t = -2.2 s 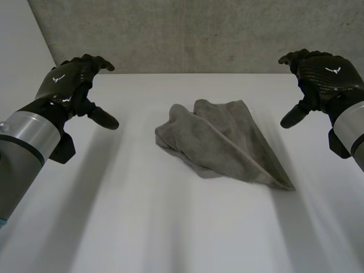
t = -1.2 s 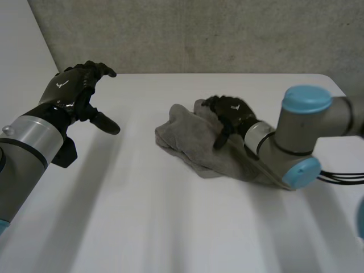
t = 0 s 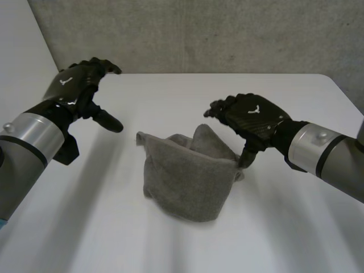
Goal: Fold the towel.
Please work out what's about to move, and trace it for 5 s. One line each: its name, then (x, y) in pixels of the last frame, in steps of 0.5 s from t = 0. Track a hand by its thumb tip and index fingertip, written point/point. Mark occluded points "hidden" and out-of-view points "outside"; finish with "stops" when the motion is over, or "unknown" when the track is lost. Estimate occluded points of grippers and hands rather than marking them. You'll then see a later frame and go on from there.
gray towel: (191, 172) (191, 172) (192, 177) (187, 176) (167, 167) (153, 166) (154, 165) (159, 134) (171, 58) (189, 111) (185, 139)
left robot hand: (121, 129)/(119, 72) (142, 143)/(155, 97) (151, 165)/(166, 136) (146, 143)/(153, 136) (128, 122)/(134, 116) (117, 121)/(123, 114) (114, 128)/(121, 119) (112, 132)/(119, 122) outside (121, 114)/(127, 102) (121, 165)/(130, 153)
right robot hand: (241, 165)/(205, 115) (242, 197)/(226, 143) (249, 206)/(240, 172) (254, 203)/(246, 174) (222, 205)/(215, 171) (199, 189)/(194, 169) (203, 170)/(197, 154) (206, 159)/(199, 144) outside (215, 121)/(219, 106) (216, 159)/(213, 148)

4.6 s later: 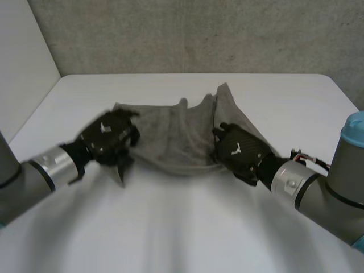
gray towel: (187, 138) (185, 140) (186, 137) (186, 135) (182, 145) (180, 151) stops
left robot hand: (129, 159)/(135, 143) (119, 167)/(129, 156) (116, 144)/(123, 134) (107, 127)/(113, 118) (103, 144)/(116, 110) (104, 180)/(121, 130) (104, 204)/(120, 154) (103, 207)/(118, 157) stops
right robot hand: (215, 156)/(217, 139) (216, 160)/(212, 151) (229, 170)/(219, 149) (224, 176)/(215, 152) (246, 162)/(238, 129) (271, 162)/(257, 129) (275, 174)/(258, 149) (272, 171)/(259, 152) (272, 163)/(261, 149) (273, 165)/(262, 151) (275, 167)/(263, 151)

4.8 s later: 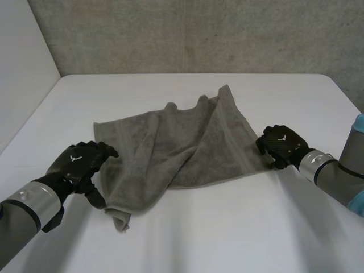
left robot hand: (103, 206)/(117, 156) (103, 205)/(117, 155) (102, 205)/(117, 155) (102, 204)/(117, 154) (102, 204)/(117, 154) (102, 204)/(117, 154) (102, 204)/(116, 154) (102, 204)/(116, 154) (103, 202)/(117, 150) (108, 207)/(124, 153) (117, 214)/(133, 170)
right robot hand: (273, 166)/(262, 152) (279, 169)/(264, 149) (285, 172)/(267, 145) (281, 173)/(264, 147) (274, 172)/(263, 154) (273, 170)/(265, 158) (274, 167)/(267, 158) (274, 164)/(268, 158) (276, 148)/(271, 143) (287, 122)/(283, 116) (298, 116)/(295, 111)

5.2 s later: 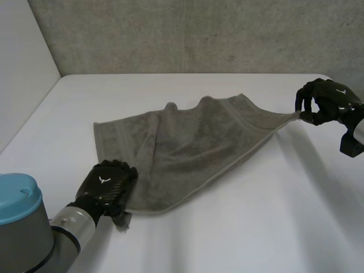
gray towel: (182, 150) (187, 145) (187, 146) (187, 148) (198, 138) (215, 155) (203, 162) (200, 166) (200, 167) (201, 168) (204, 165)
left robot hand: (121, 214)/(135, 176) (123, 204)/(134, 165) (131, 208)/(140, 173) (139, 213)/(146, 182) (118, 155)/(123, 141) (108, 160)/(117, 146) (118, 164)/(126, 152) (123, 171)/(132, 159) (126, 177)/(135, 165) (127, 179)/(137, 167) (128, 179)/(138, 167)
right robot hand: (301, 115)/(298, 111) (320, 110)/(317, 105) (320, 110)/(317, 105) (321, 110)/(317, 105) (334, 103)/(330, 98) (359, 96)/(353, 89) (319, 109)/(314, 104) (290, 126)/(282, 114) (270, 143)/(258, 122) (268, 145)/(259, 127) (271, 128)/(265, 118)

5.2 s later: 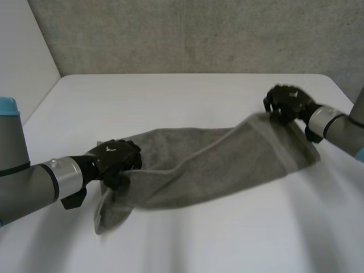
gray towel: (206, 164) (207, 158) (205, 146) (204, 144) (200, 152) (200, 152) (200, 152) (209, 153) (221, 154) stops
left robot hand: (128, 180)/(138, 167) (120, 162)/(128, 149) (118, 142)/(127, 129) (123, 137)/(132, 123) (117, 138)/(139, 103) (126, 163)/(151, 122) (116, 188)/(132, 147) (116, 191)/(128, 153) (116, 192)/(125, 158) (128, 202)/(135, 176) (127, 198)/(133, 176)
right robot hand: (274, 117)/(268, 110) (294, 111)/(287, 105) (295, 105)/(288, 94) (290, 110)/(283, 98) (291, 111)/(280, 71) (305, 125)/(288, 76) (313, 158)/(296, 135) (323, 149)/(312, 135) (340, 147)/(329, 132) (333, 147)/(323, 132) (337, 147)/(327, 133)

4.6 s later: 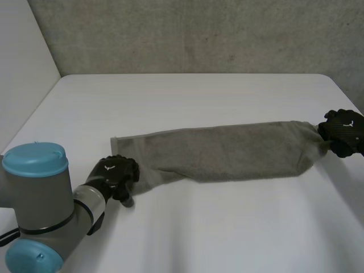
gray towel: (219, 154) (220, 155) (221, 156) (222, 156) (232, 157) (220, 161) (192, 164) (192, 165) (194, 165) (197, 166) (175, 168)
left robot hand: (130, 204)/(136, 179) (126, 197)/(132, 176) (121, 189)/(127, 172) (117, 182)/(123, 168) (113, 196)/(127, 153) (98, 160)/(105, 112) (101, 156)/(106, 107) (128, 165)/(137, 116) (138, 165)/(147, 116) (130, 156)/(137, 106) (117, 137)/(119, 85)
right robot hand: (332, 147)/(321, 133) (338, 147)/(328, 133) (344, 147)/(335, 133) (351, 147)/(341, 133) (349, 137)/(341, 123) (265, 111)/(252, 92) (162, 160)/(147, 140) (243, 163)/(216, 126) (254, 178)/(242, 162) (242, 163)/(229, 147) (162, 166)/(138, 141)

